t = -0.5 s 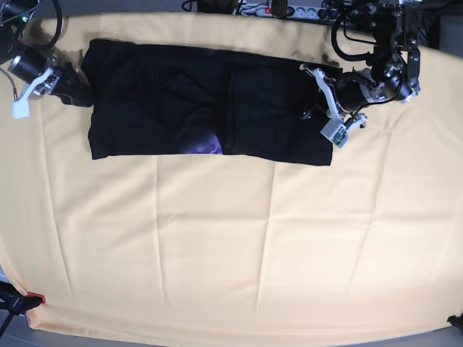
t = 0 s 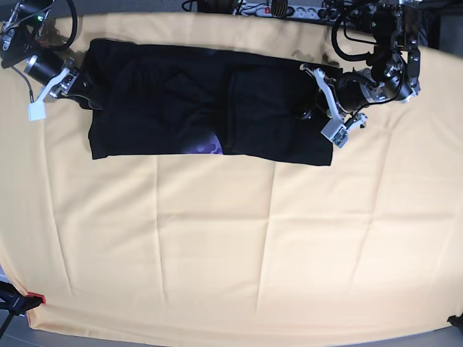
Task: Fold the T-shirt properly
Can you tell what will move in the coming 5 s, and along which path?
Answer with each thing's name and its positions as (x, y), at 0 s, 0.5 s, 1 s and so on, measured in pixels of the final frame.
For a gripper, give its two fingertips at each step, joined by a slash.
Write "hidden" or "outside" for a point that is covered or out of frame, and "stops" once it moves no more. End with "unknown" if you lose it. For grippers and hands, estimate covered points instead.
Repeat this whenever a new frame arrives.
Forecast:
black printed T-shirt: (210, 103) (211, 103) (211, 102) (212, 102) (167, 100) (133, 107) (157, 107) (185, 110) (198, 118) stops
robot's left gripper: (291, 119)/(291, 119) (291, 121)/(291, 121) (289, 121)/(289, 121) (317, 142)/(317, 142) (347, 150)/(347, 149) (346, 149)/(346, 149) (339, 136)/(339, 136) (337, 135)/(337, 135) (337, 135)/(337, 135) (335, 134)/(335, 134) (333, 134)/(333, 133)
robot's right gripper: (116, 99)/(106, 99) (127, 101)/(119, 103) (131, 105)/(125, 106) (127, 100)/(126, 100) (56, 120)/(55, 121) (40, 140)/(38, 141) (124, 136)/(122, 138) (207, 133)/(205, 135) (279, 119)/(254, 160) (218, 162)/(217, 163) (242, 153)/(241, 154)

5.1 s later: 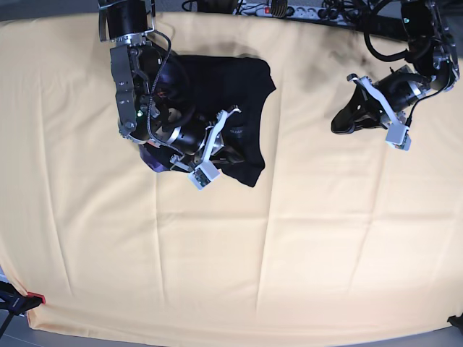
black printed T-shirt: (198, 117) (197, 117) (197, 117) (196, 119) (194, 123) (185, 116) stops
robot's left gripper: (333, 134)/(332, 134) (291, 105)/(291, 105) (218, 52)/(218, 52) (223, 73)/(223, 72) (235, 133)/(235, 133) (241, 182)/(241, 181) (212, 162)/(212, 162) (223, 146)/(223, 145) (251, 128)/(251, 128) (298, 65)/(298, 65) outside
robot's right gripper: (249, 154)/(248, 154) (226, 186)/(225, 187) (155, 176)/(154, 177) (164, 161)/(163, 162) (166, 107)/(165, 107) (128, 70)/(127, 71) (150, 100)/(149, 101) (156, 84)/(155, 84) (119, 110)/(118, 111) (62, 43)/(61, 44) outside

